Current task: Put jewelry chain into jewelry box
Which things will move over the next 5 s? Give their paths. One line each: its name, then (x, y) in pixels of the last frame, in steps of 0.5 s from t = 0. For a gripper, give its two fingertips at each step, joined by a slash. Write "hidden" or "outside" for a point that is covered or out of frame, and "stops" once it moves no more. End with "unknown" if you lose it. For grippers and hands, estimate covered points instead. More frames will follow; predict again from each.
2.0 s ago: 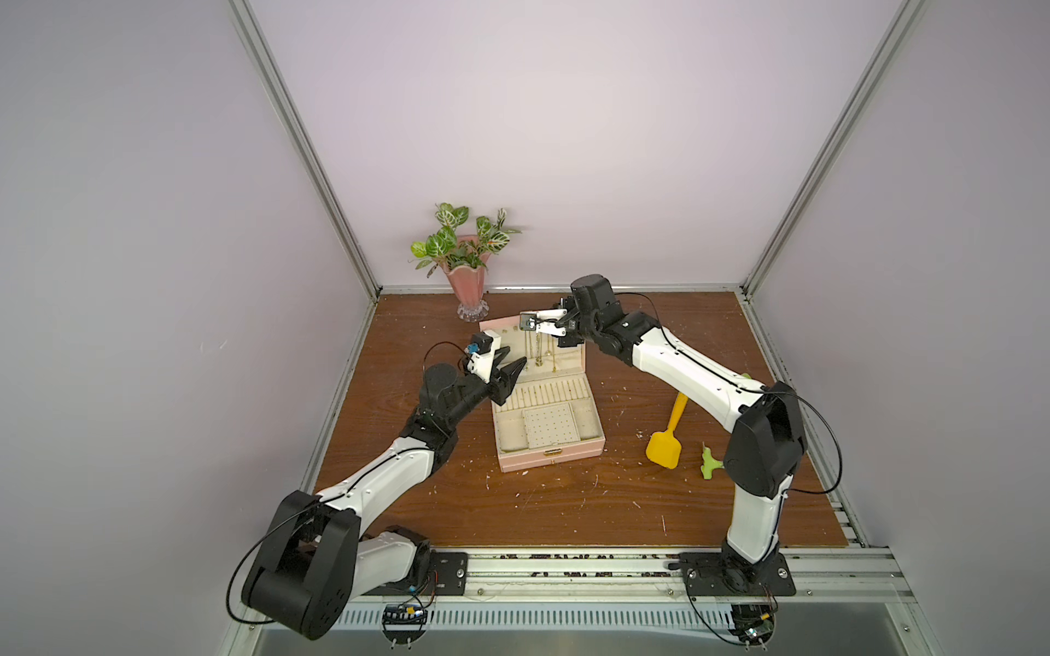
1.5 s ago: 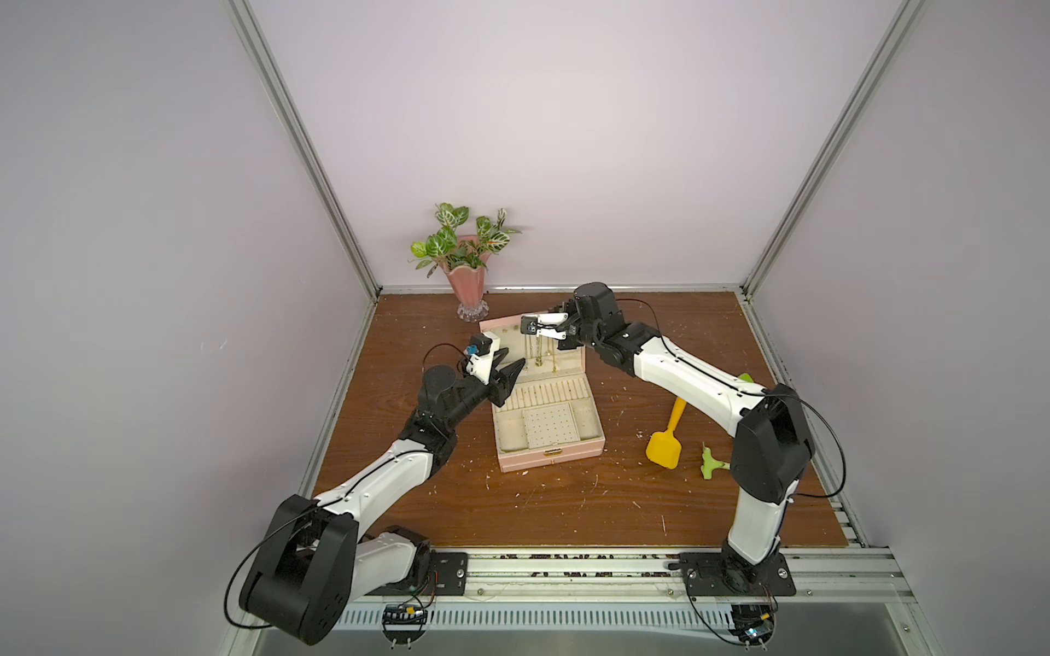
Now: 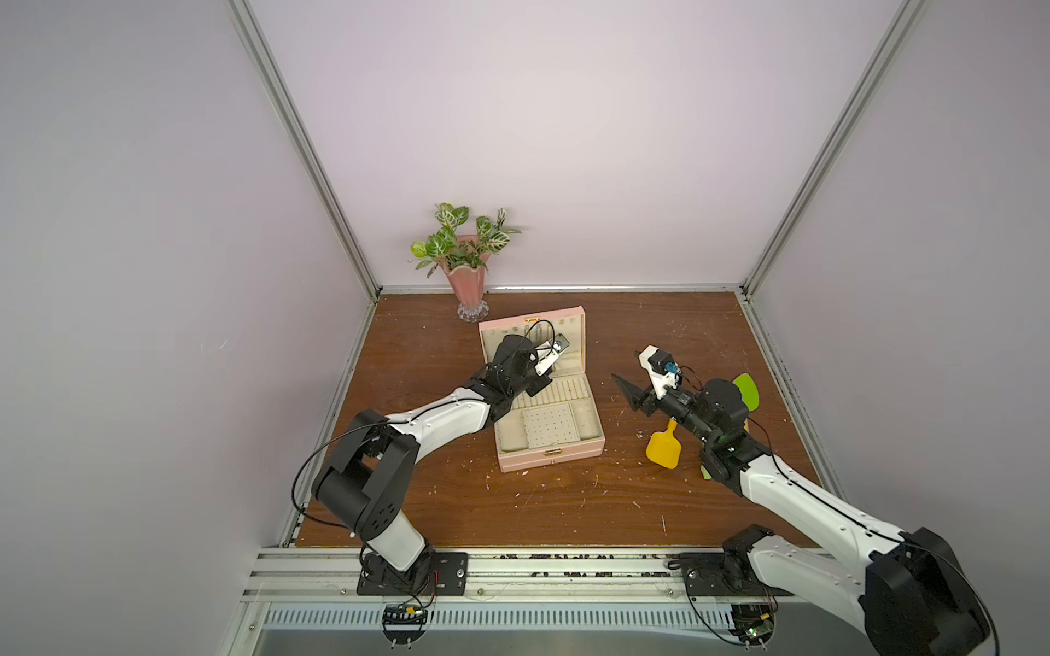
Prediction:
robot's left gripper: (542, 352)/(550, 361) (541, 354)/(547, 362) (536, 352)/(541, 359) (531, 352)/(532, 353) (529, 350)/(530, 350) (525, 349)/(528, 352) (533, 338)/(542, 347) (537, 344)/(546, 355) (535, 348)/(542, 358) stops
robot's right gripper: (612, 373)/(632, 353) (614, 373)/(634, 353) (615, 372)/(635, 353) (614, 372)/(634, 352) (599, 374)/(612, 361) (570, 372)/(582, 369) (574, 374)/(587, 371) (586, 375)/(600, 372) stops

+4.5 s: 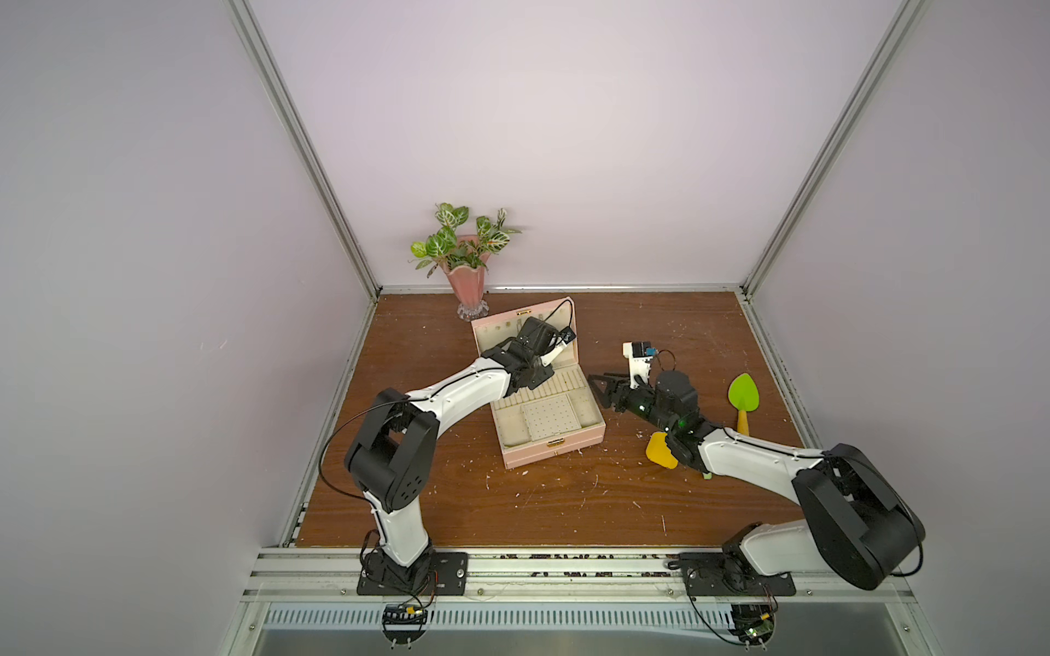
robot's right gripper: (589, 376)/(603, 373) (587, 377)/(600, 374) (552, 369)/(560, 366) (536, 354)/(542, 353) (532, 342)/(537, 341) (530, 340)/(532, 339) (530, 341)/(530, 341) (532, 346)/(532, 346) (532, 351)/(532, 351) (534, 355)/(539, 353) (531, 341)/(534, 340)

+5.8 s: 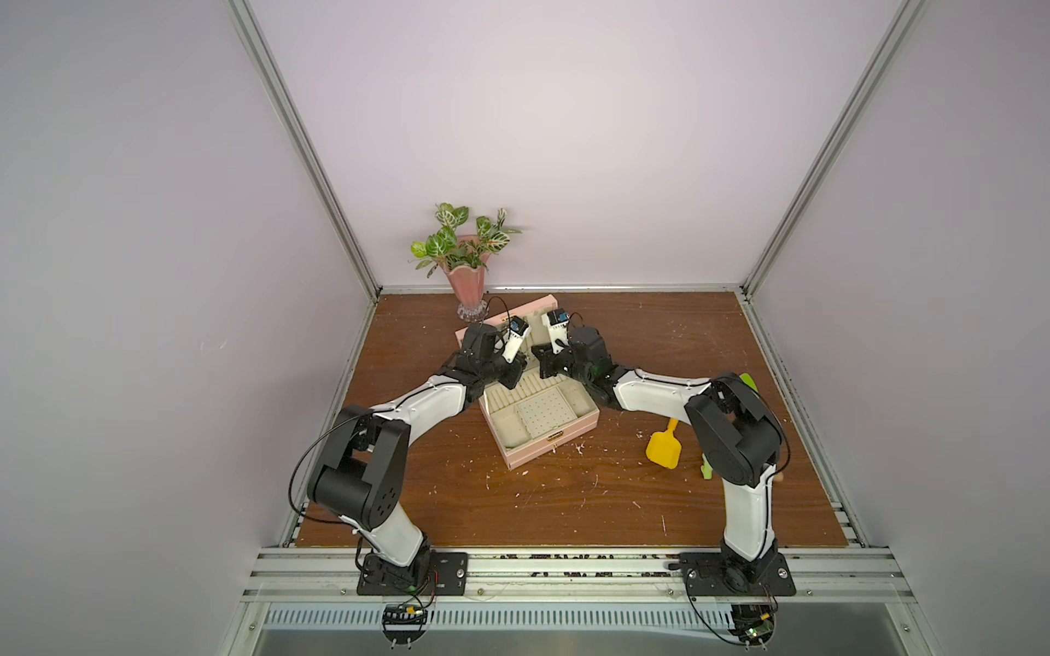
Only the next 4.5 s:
robot's left gripper: (522, 356)/(523, 356) (522, 356)/(523, 357) (523, 357)/(523, 357) (522, 358)/(523, 359) (522, 358)/(522, 359) (521, 358)/(523, 359) (519, 338)/(526, 343) (512, 337)/(528, 349) (440, 382)/(474, 384) (406, 399)/(446, 393)
robot's right gripper: (531, 347)/(531, 347) (527, 332)/(527, 332) (525, 328)/(525, 328) (526, 328)/(526, 328) (525, 332)/(528, 331) (525, 336)/(531, 334) (536, 338)/(543, 335) (563, 354)/(578, 347) (661, 360)/(691, 361) (698, 388)/(736, 395)

